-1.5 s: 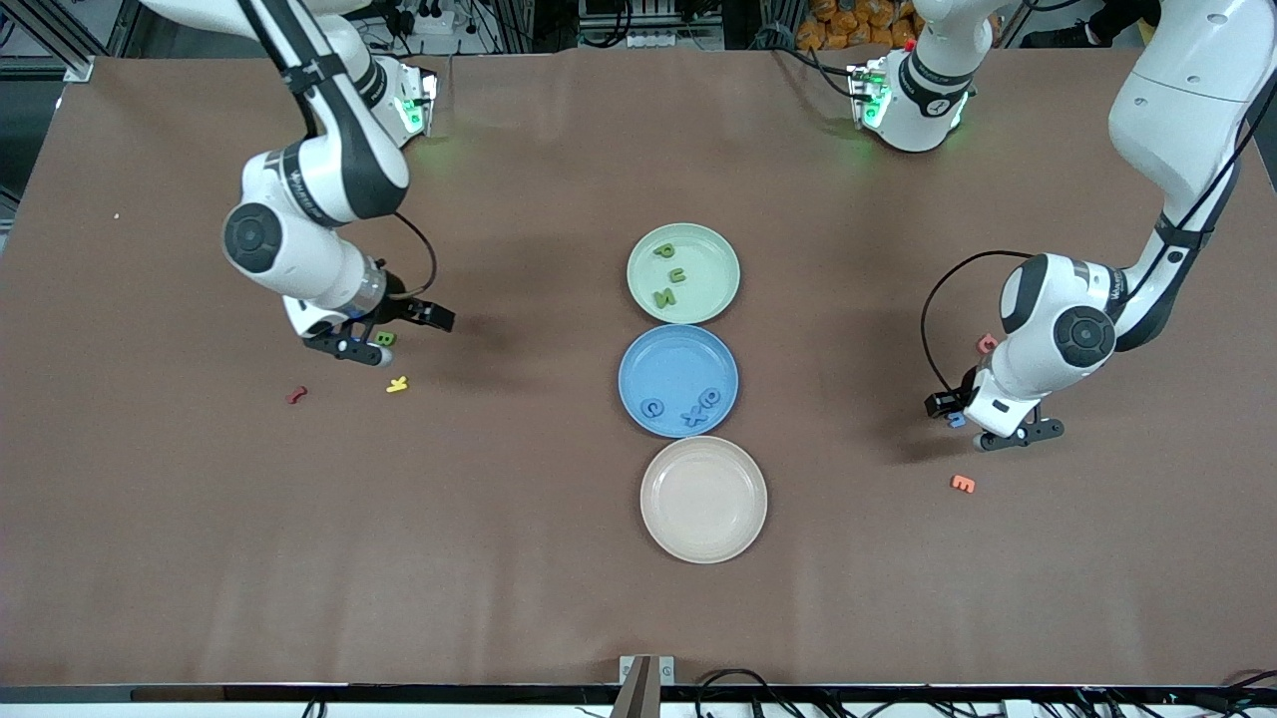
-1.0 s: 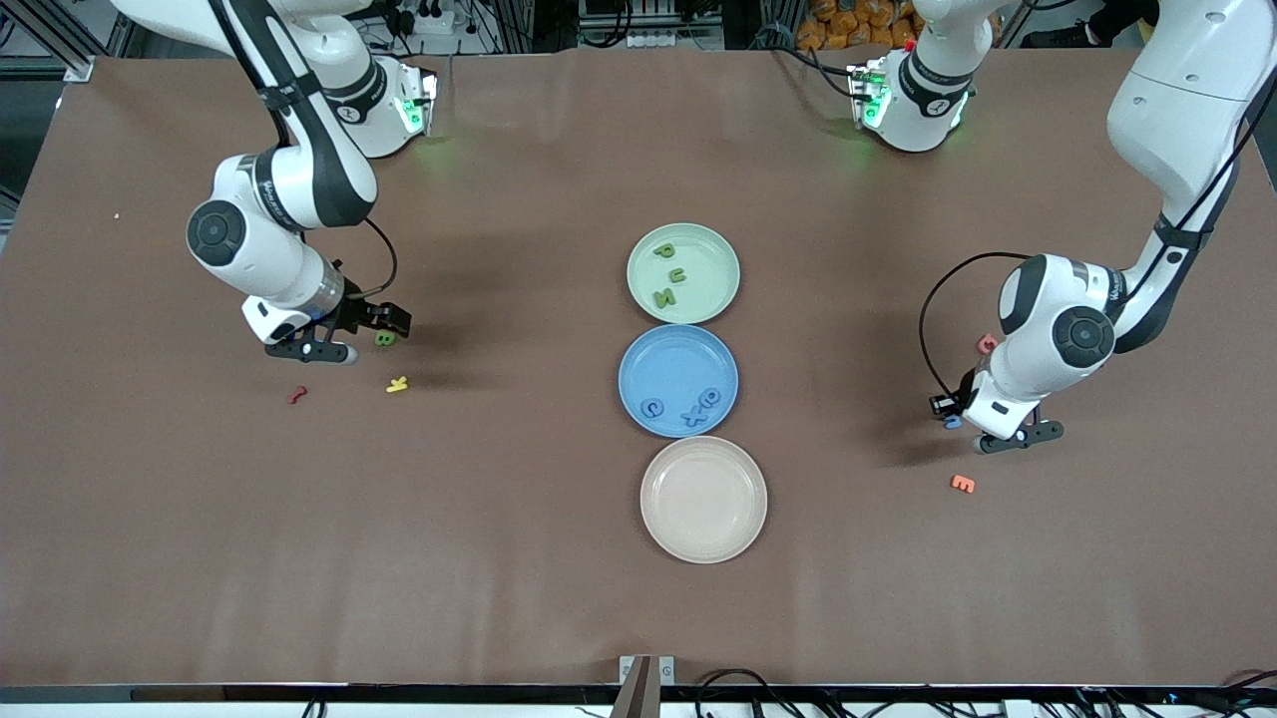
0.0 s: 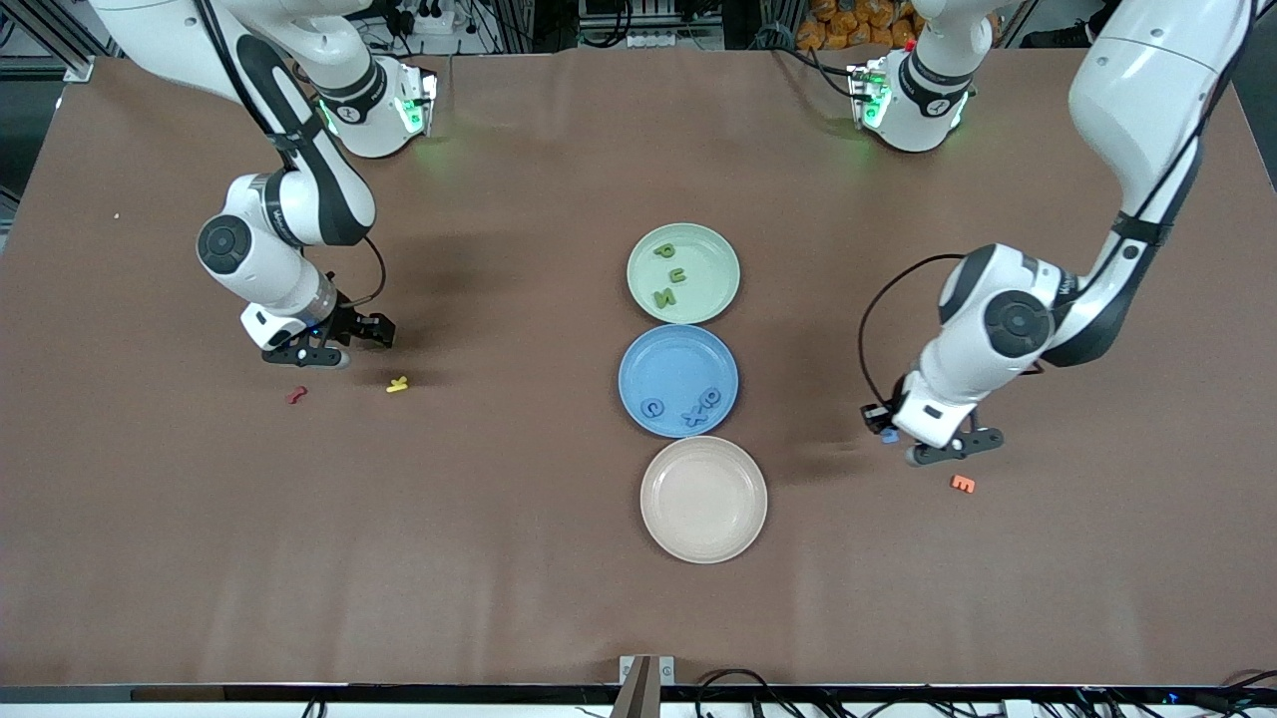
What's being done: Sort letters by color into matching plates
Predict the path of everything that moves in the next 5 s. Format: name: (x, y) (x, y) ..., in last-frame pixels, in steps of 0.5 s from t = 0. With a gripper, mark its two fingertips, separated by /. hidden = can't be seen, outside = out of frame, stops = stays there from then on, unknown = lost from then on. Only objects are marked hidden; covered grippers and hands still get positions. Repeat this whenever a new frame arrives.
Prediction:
blue letter E: (890, 435) hidden hidden hidden hidden (652, 409) stops
robot's left gripper: (877, 429)/(892, 426) (782, 411)/(797, 407) (709, 393)/(725, 390) (669, 381)/(686, 378) (667, 397)/(721, 388) (763, 422)/(825, 406) (835, 419)/(903, 403) (931, 389)/(1006, 379) (1014, 336)/(1093, 323) (1062, 289)/(1145, 280) (1091, 258)/(1176, 258)
robot's right gripper: (349, 341)/(388, 342) (361, 339)/(396, 342) (363, 338)/(395, 342) (367, 336)/(395, 341) (374, 339)/(393, 342) (377, 338)/(394, 341) (376, 335)/(392, 339) (404, 332)/(420, 338) (450, 325)/(465, 332) (525, 310)/(541, 318) (595, 295)/(610, 304)

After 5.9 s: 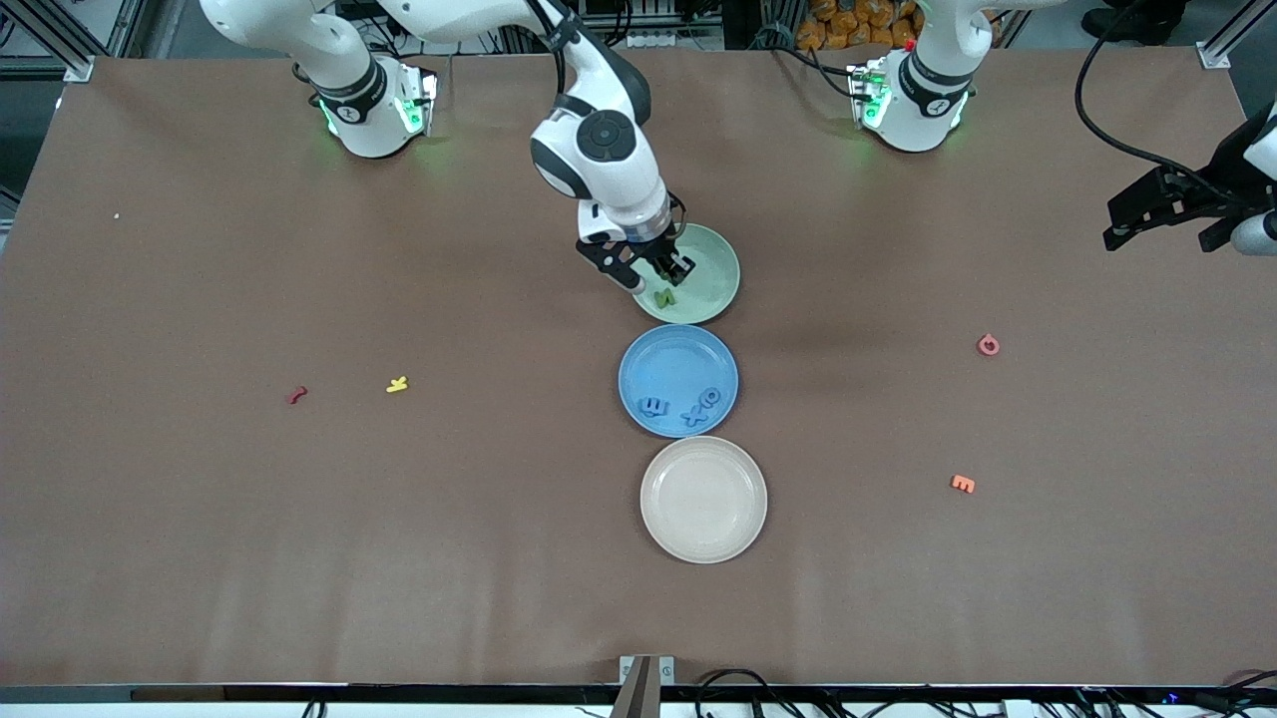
robot's right gripper: (662, 271)/(676, 280) (684, 271)/(698, 279) (694, 260)/(719, 275) (676, 266)/(709, 287) (627, 252)/(667, 275) (510, 225)/(562, 242) (353, 223)/(412, 233) (166, 248)/(227, 251) (101, 266)/(168, 265) (96, 259)/(172, 253) (107, 256)/(192, 247)

